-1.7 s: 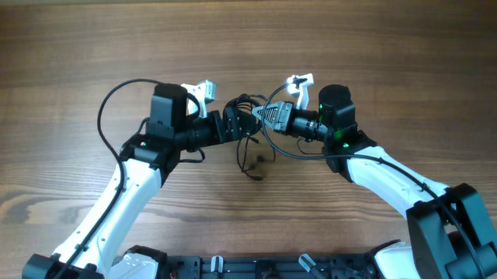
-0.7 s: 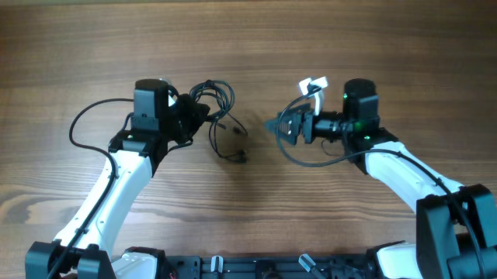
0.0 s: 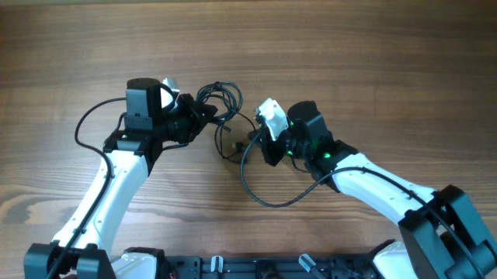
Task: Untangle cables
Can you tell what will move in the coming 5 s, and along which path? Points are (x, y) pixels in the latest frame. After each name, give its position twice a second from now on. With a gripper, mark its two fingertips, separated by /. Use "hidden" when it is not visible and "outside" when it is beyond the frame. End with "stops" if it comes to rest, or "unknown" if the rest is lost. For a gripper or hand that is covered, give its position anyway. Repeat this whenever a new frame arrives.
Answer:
thin black cable: (225, 115) (234, 124) (238, 131) (240, 135) (244, 135) (244, 130) (228, 114) (232, 104) (240, 109) (242, 109) (238, 112)
black cable with multiple loops: (221, 110) (232, 120) (236, 129) (239, 133) (244, 132) (243, 127) (226, 110) (229, 99) (238, 104) (239, 104) (236, 109)
robot's left gripper: (215, 110)/(215, 110) (221, 114)/(221, 114) (229, 127)/(229, 127) (237, 131)/(237, 131) (242, 122)/(242, 122) (248, 125)/(248, 125) (218, 107)/(218, 106) (224, 100)/(224, 99) (232, 104)/(232, 103) (236, 105)/(236, 105) (225, 101)/(225, 101)
robot's right gripper: (250, 136)/(250, 135) (247, 136)/(247, 136) (262, 111)/(262, 110) (258, 117)/(258, 117) (254, 123)/(254, 123) (246, 125)/(274, 116) (286, 120)/(317, 113) (241, 127)/(253, 109) (230, 119)/(242, 106) (239, 116)/(239, 116) (298, 102)/(305, 101)

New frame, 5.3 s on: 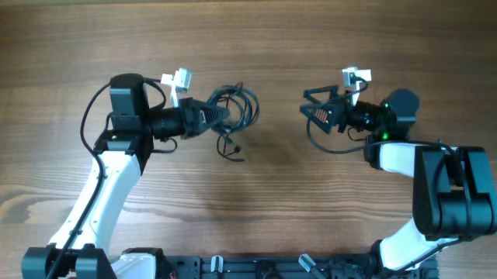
thin black cable: (235, 116) (250, 147) (251, 141) (255, 113) (239, 122) (233, 122) (215, 108) (224, 122) (226, 132) (232, 136) (229, 137)
black cable with multiple loops: (234, 115) (249, 146) (251, 140) (255, 111) (237, 119) (232, 119) (213, 105) (221, 119) (223, 129) (229, 135) (226, 137)
robot's left gripper: (228, 112)/(228, 112) (247, 143)/(247, 143) (233, 140)/(255, 141) (226, 144)/(244, 116) (232, 139)/(238, 116) (228, 125)/(228, 124) (197, 108)/(197, 108) (204, 116)/(205, 116) (205, 123)/(206, 123) (217, 128)/(217, 128) (216, 127)/(216, 127)
robot's right gripper: (301, 108)/(304, 95) (278, 136)/(274, 124) (266, 124)/(266, 124) (268, 95)/(268, 95) (245, 105)/(245, 105) (243, 107)/(243, 109) (278, 100)/(288, 101) (265, 133)/(265, 122) (265, 115)/(262, 109) (241, 116)/(240, 117) (237, 122)/(236, 123)

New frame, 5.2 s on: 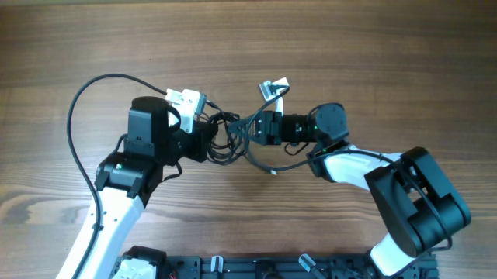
thin black cable: (227, 138) (240, 136) (241, 138) (241, 140) (227, 135) (225, 135) (224, 136) (227, 135) stops
black cable with multiple loops: (224, 138) (234, 139) (234, 141) (234, 143) (221, 140) (219, 141) (218, 140) (221, 140) stops
robot's left gripper: (215, 127)/(216, 127) (224, 136)/(224, 136) (224, 150)/(225, 150) (224, 138)/(225, 138) (204, 128)/(204, 129) (206, 134)/(207, 134) (206, 132)/(206, 132) (208, 136)/(208, 136) (216, 136)/(216, 136) (204, 126)/(204, 126) (204, 126)/(204, 126)
robot's right gripper: (229, 129)/(228, 129) (241, 88)/(243, 90) (322, 43)/(325, 47) (298, 93)/(301, 92) (243, 119)/(253, 105) (238, 105)/(247, 91) (237, 117)/(242, 106) (241, 99)/(246, 92) (238, 100)/(247, 88) (294, 90)/(314, 98) (265, 110)/(278, 98)

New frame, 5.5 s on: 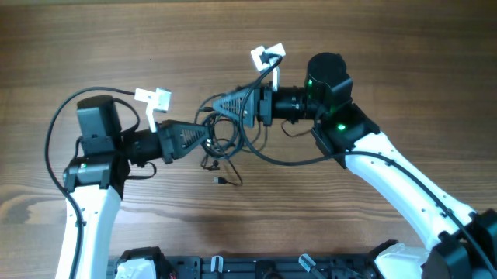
thin black cable: (230, 133) (256, 155) (277, 169) (279, 157) (281, 157) (279, 157) (273, 153) (259, 135) (254, 130) (252, 130) (251, 127)
black cable with multiple loops: (222, 140) (246, 163) (267, 178) (270, 167) (269, 164) (264, 162) (256, 155) (251, 139) (251, 129) (252, 123) (258, 115)
robot's left gripper: (211, 130)/(211, 130) (240, 151)/(240, 151) (255, 173)/(255, 174) (258, 155)/(258, 155) (256, 148)/(256, 148) (256, 151)/(255, 151) (242, 144)/(242, 145) (236, 125)/(236, 125) (241, 128)/(242, 129) (237, 112)/(246, 119) (212, 103)/(237, 99)
robot's right gripper: (214, 102)/(222, 95) (247, 59)/(251, 47) (337, 12)/(353, 9) (320, 67)/(333, 64) (277, 106)/(279, 94) (245, 97)/(259, 97) (326, 62)/(346, 72) (302, 85)/(304, 82) (262, 114)/(257, 107) (248, 114)/(247, 113) (264, 93)/(264, 93)

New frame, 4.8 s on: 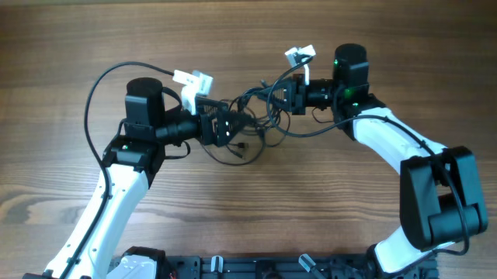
thin black cable: (251, 129) (250, 122) (263, 128) (292, 79) (293, 115) (293, 115) (293, 115) (289, 112) (271, 104) (262, 108) (280, 91)
black cable with multiple loops: (253, 119) (266, 110) (272, 118) (305, 65) (305, 121) (305, 121) (305, 121) (301, 119) (280, 116) (247, 136) (189, 153)
robot's left gripper: (229, 106)/(250, 119) (208, 102)/(230, 87) (248, 94)/(252, 91) (276, 139)/(281, 137) (248, 126)/(261, 116) (244, 125)/(259, 111) (238, 130)/(256, 114) (241, 136)/(261, 118) (254, 124)/(276, 113) (235, 152)/(257, 142) (163, 165)/(185, 142)
robot's right gripper: (258, 96)/(258, 95) (271, 87)/(271, 86) (270, 92)/(271, 91) (310, 39)/(316, 38) (292, 83)/(328, 79) (281, 127)/(291, 125) (281, 130)/(298, 125) (271, 129)/(272, 129) (255, 99)/(255, 99) (264, 60)/(264, 60) (345, 28)/(345, 27)

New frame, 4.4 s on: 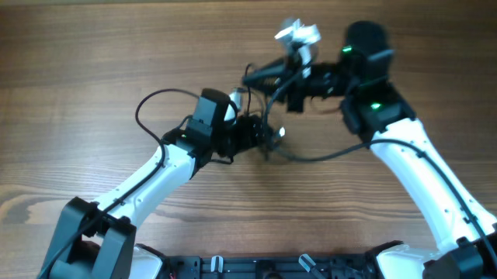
thin black cable: (260, 112) (268, 91) (326, 87) (321, 79) stops
black cable with multiple loops: (261, 132) (190, 151) (185, 161) (206, 143) (205, 143) (205, 142) (206, 142) (208, 143) (216, 132) (250, 104) (255, 99)
robot's left gripper: (251, 140)/(272, 131) (175, 159)/(198, 139) (177, 141)/(199, 123) (181, 112)/(204, 98) (172, 138)/(191, 111) (187, 139)/(203, 112) (197, 136)/(210, 110) (200, 139)/(211, 112) (207, 141)/(215, 113) (205, 141)/(223, 118) (224, 149)/(252, 128)
robot's right gripper: (245, 79)/(245, 79) (325, 37)/(325, 37) (354, 47)/(372, 57) (306, 83)/(338, 88) (266, 114)/(294, 104) (221, 140)/(235, 112) (206, 133)/(215, 103) (199, 122)/(209, 97) (203, 93)/(203, 93) (263, 52)/(263, 52) (259, 58)/(259, 58)

